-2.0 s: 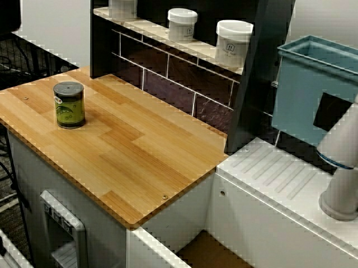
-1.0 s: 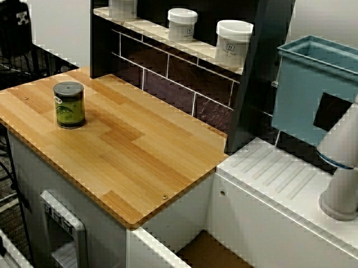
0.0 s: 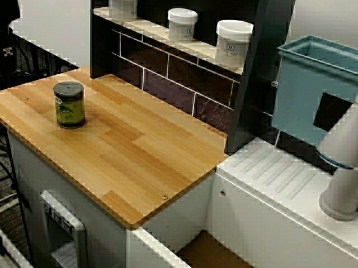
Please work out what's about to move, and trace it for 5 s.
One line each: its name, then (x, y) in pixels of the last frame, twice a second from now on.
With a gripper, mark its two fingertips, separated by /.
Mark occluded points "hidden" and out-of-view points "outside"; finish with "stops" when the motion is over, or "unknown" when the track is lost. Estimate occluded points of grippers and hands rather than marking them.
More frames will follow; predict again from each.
green food can: (69, 105) (69, 105) (69, 105) (69, 105) (69, 105) (81, 100) (98, 95) (101, 95) stops
black robot gripper: (0, 62)/(5, 74) (0, 66)/(5, 78) (9, 77)/(17, 90) (19, 89)/(32, 104) (30, 100)/(48, 118) (53, 94)/(70, 109) (78, 87)/(96, 100) (71, 87)/(89, 99) (45, 69)/(63, 80) (53, 58)/(73, 70) (59, 53)/(80, 64)

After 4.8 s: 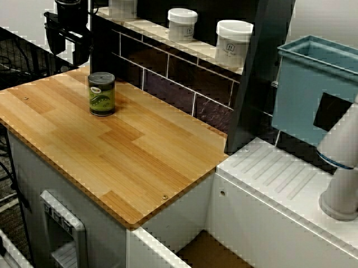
green food can: (102, 94) (102, 94) (102, 94) (106, 98) (115, 106) (124, 113) (134, 121) (145, 129) (152, 132) stops
black robot gripper: (58, 53)/(79, 64) (62, 52)/(81, 64) (67, 65)/(87, 77) (73, 76)/(93, 89) (80, 82)/(100, 94) (87, 87)/(107, 99) (95, 93)/(114, 105) (102, 101)/(121, 114) (107, 109)/(127, 124) (105, 105)/(125, 121) (112, 94)/(133, 108)

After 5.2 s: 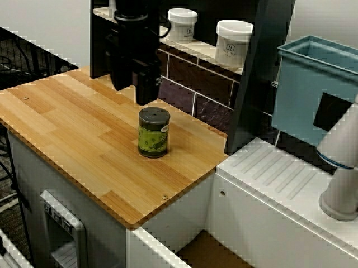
green food can: (154, 132) (154, 132) (154, 132) (153, 132) (151, 132) (134, 135) (115, 139) (102, 141) (95, 143) (89, 145) (89, 145)
black robot gripper: (123, 88)/(145, 103) (153, 93)/(177, 109) (160, 98)/(184, 114) (154, 103)/(178, 118) (150, 118)/(174, 133) (133, 123)/(156, 139) (114, 126)/(137, 142) (106, 123)/(129, 139) (105, 117)/(128, 133) (104, 108)/(127, 123) (106, 89)/(129, 104)

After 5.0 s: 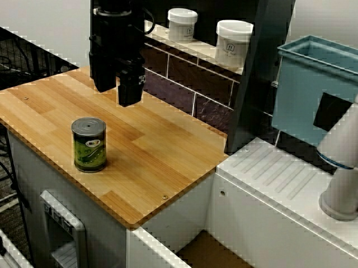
green food can: (89, 145) (89, 145) (89, 145) (89, 145) (94, 143) (107, 140) (123, 131) (128, 126) stops
black robot gripper: (106, 89)/(129, 104) (88, 89)/(110, 106) (66, 107)/(87, 125) (52, 126)/(71, 146) (59, 133)/(78, 155) (79, 130)/(101, 151) (98, 118)/(121, 136) (108, 114)/(131, 132) (116, 117)/(139, 135) (123, 119)/(146, 139) (143, 131)/(168, 152)

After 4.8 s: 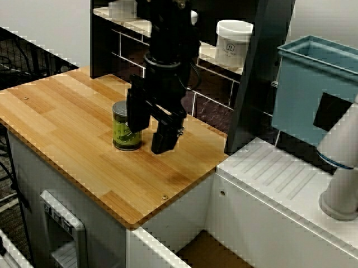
green food can: (128, 126) (128, 126) (124, 124) (116, 121) (107, 118) (98, 116) (89, 114) (88, 113) (84, 109) (82, 107) (79, 104)
black robot gripper: (138, 130)/(162, 151) (151, 133)/(175, 154) (153, 132)/(177, 152) (140, 125)/(162, 143) (125, 124)/(147, 142) (111, 126)/(131, 143) (96, 127)/(116, 145) (91, 122)/(111, 139) (88, 117)/(109, 133) (94, 120)/(114, 137) (96, 119)/(116, 136)

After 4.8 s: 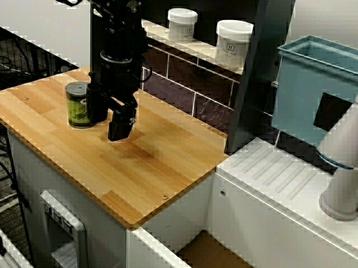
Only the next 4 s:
green food can: (80, 105) (78, 103) (77, 101) (75, 99) (64, 95) (55, 91) (51, 90) stops
black robot gripper: (98, 121)/(118, 138) (94, 115)/(114, 131) (89, 109)/(109, 124) (85, 103)/(105, 117) (73, 96)/(91, 110) (63, 91)/(80, 104) (55, 84)/(73, 96) (45, 70)/(62, 81) (34, 59)/(50, 71)

